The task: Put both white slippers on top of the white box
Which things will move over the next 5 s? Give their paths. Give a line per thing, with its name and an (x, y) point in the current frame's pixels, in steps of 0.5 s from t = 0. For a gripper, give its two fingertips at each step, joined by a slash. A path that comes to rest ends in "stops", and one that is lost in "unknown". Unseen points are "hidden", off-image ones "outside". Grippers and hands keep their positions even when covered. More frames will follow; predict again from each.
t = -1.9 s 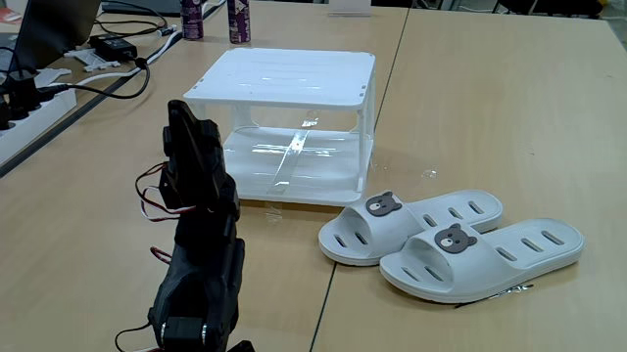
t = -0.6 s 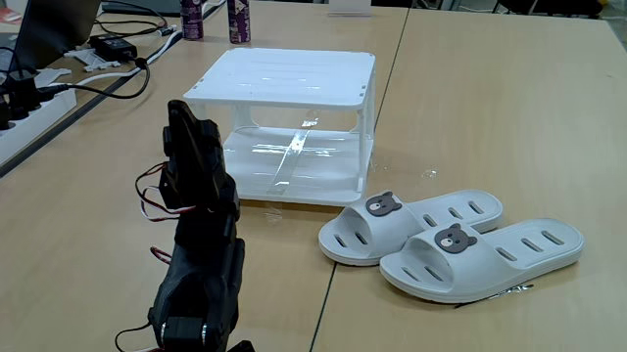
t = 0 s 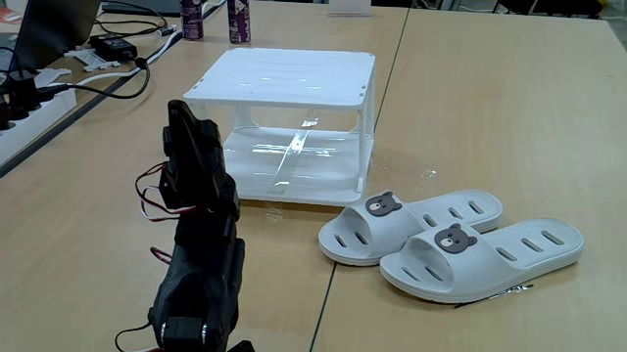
white slipper with bear: (409, 227) (409, 227) (409, 227) (409, 227) (409, 227) (409, 227) (409, 227) (411, 226) (429, 196) (445, 100) (354, 33)
gripper: (177, 109)/(177, 109) (185, 66)/(185, 65) (259, 41)/(259, 41) (324, 154)/(323, 154) (331, 199)/(331, 199) (346, 189)/(340, 208) (379, 188)/(374, 210) (407, 190)/(405, 199) (423, 174)/(423, 175) (433, 75)/(433, 76) outside

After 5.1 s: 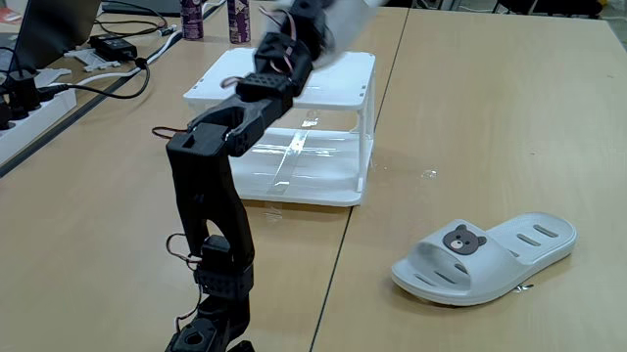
white slipper with bear: (331, 22) (204, 27) (217, 45) (230, 62) (232, 66) stops
gripper: outside outside (239, 4)/(239, 4) (237, 3)/(235, 20) (239, 22)/(235, 45) (240, 31)/(237, 56) (237, 25)/(233, 53) (322, 35)/(320, 50) (335, 123)/(335, 123) (396, 229)/(392, 240) (436, 225)/(428, 248)

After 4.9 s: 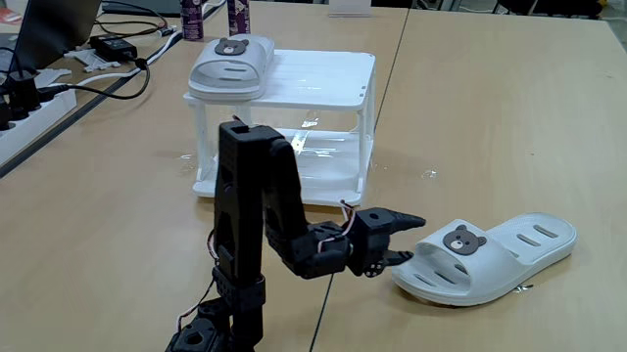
white slipper with bear: (483, 259) (483, 259) (492, 261) (474, 185) (437, 59) (387, 33) (343, 37) (325, 54) (315, 66) stops
gripper: (426, 223)/(419, 241) (467, 221)/(459, 243) (482, 215)/(481, 222) (517, 180)/(517, 181) (446, 7)/(446, 7) outside outside (314, 13)/(314, 13) (307, 23)/(306, 31) (307, 45)/(305, 56) (308, 37)/(303, 58)

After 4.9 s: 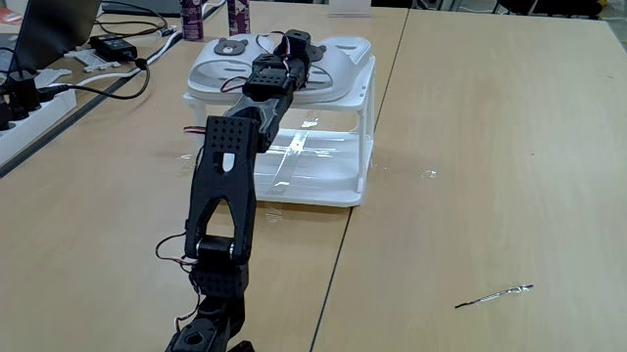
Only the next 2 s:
gripper: (309, 40)/(304, 60) (303, 41)/(298, 63) (281, 1)/(280, 6) (260, 31)/(260, 31) (198, 62)/(198, 61)

